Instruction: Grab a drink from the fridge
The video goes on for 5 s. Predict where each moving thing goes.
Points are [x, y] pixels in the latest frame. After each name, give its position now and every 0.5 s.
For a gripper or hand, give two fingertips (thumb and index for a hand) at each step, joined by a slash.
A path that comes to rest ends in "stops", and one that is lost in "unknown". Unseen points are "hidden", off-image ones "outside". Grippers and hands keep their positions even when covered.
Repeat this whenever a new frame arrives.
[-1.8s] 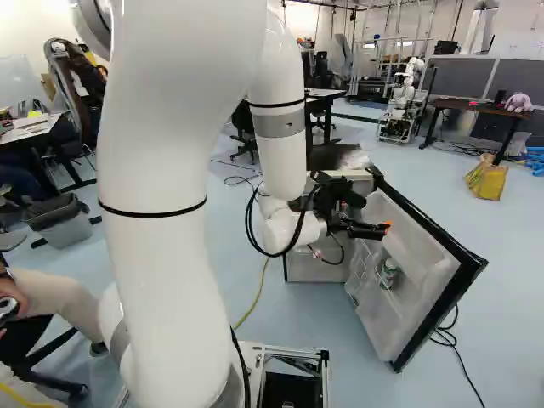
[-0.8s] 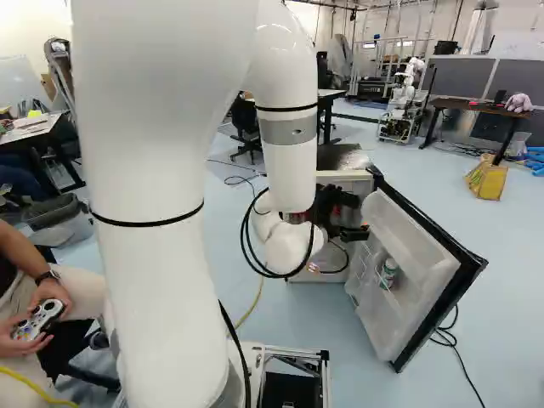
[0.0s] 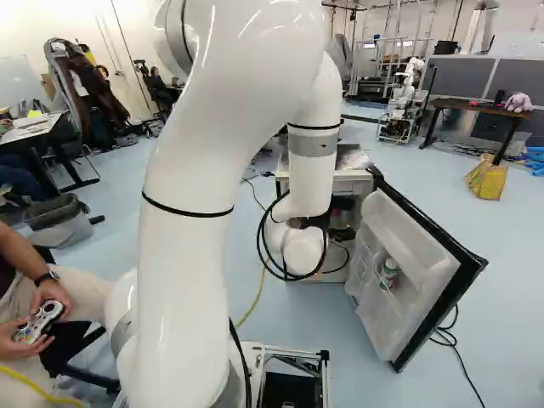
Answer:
robot gripper: [343, 221]/[350, 224] [332, 221]/[341, 223] [325, 223]/[337, 224] [320, 225]/[336, 226] [317, 227]/[336, 228] [316, 226]/[338, 227] [317, 222]/[339, 223] [316, 219]/[339, 219] [316, 220]/[338, 220] [316, 224]/[337, 224] [315, 227]/[336, 227]
hand on the right: [35, 311]/[64, 317] [37, 313]/[66, 318] [39, 314]/[67, 318] [41, 314]/[69, 319] [43, 314]/[70, 320] [43, 314]/[70, 320] [44, 314]/[70, 320] [44, 314]/[70, 320] [48, 310]/[70, 319] stops

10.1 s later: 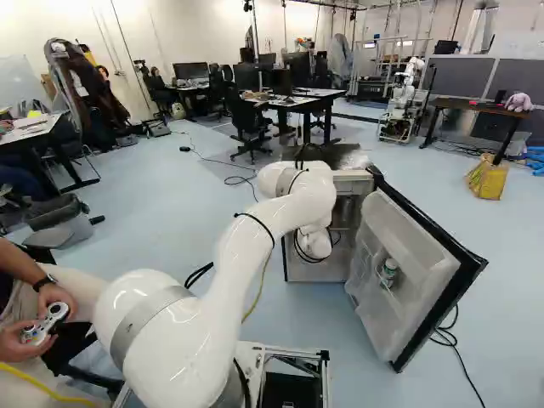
hand on the left: [40, 322]/[57, 337] [39, 323]/[57, 337] [36, 325]/[58, 337] [31, 330]/[59, 337] [29, 334]/[60, 337] [29, 332]/[60, 337] [31, 330]/[56, 336] stops

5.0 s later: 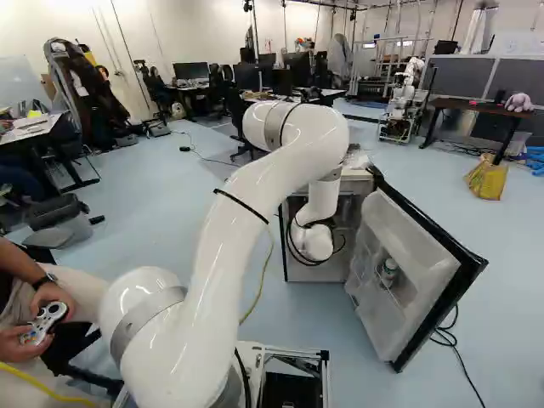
red soda can: hidden hidden hidden hidden hidden [315, 205] [315, 203] [315, 200] [315, 196] [315, 189] [316, 183]
robot gripper: [316, 215]/[328, 215] [315, 214]/[328, 214] [312, 212]/[326, 212] [310, 211]/[324, 211] [308, 209]/[323, 209] [308, 205]/[323, 205] [307, 201]/[323, 201] [306, 198]/[323, 198] [306, 193]/[324, 193] [306, 187]/[325, 187] [306, 180]/[325, 180]

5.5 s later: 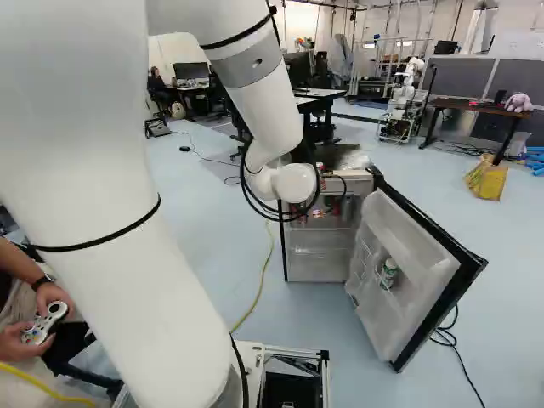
red soda can: [316, 176] [317, 169] [318, 162] [317, 160] stops
robot gripper: [306, 173]/[326, 173] [307, 166]/[326, 166] [308, 158]/[327, 158] [308, 155]/[326, 155] [307, 153]/[326, 153] stops

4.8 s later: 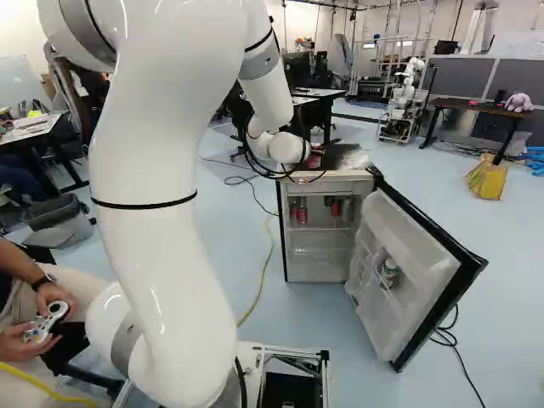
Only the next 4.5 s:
robot gripper: [305, 152]/[322, 152] [305, 153]/[322, 153] [304, 153]/[323, 153] [302, 153]/[327, 153] [300, 153]/[329, 153] [300, 153]/[329, 153] [310, 154]/[337, 156] [325, 156]/[349, 160] [341, 158]/[362, 164] [360, 162]/[378, 171]
hand on the left: [34, 326]/[61, 337] [35, 327]/[61, 337] [27, 337]/[62, 337] [29, 336]/[62, 337] [24, 333]/[54, 333] [10, 326]/[35, 324] [7, 320]/[27, 318] [11, 316]/[28, 315] [15, 312]/[28, 311] [16, 312]/[27, 310]
hand on the right: [44, 314]/[70, 318] [44, 314]/[70, 318] [43, 314]/[70, 318] [42, 313]/[73, 314] [39, 310]/[68, 307] [31, 302]/[50, 298] [23, 295]/[41, 294] [14, 291]/[38, 294] [6, 286]/[34, 294] [4, 285]/[32, 294]

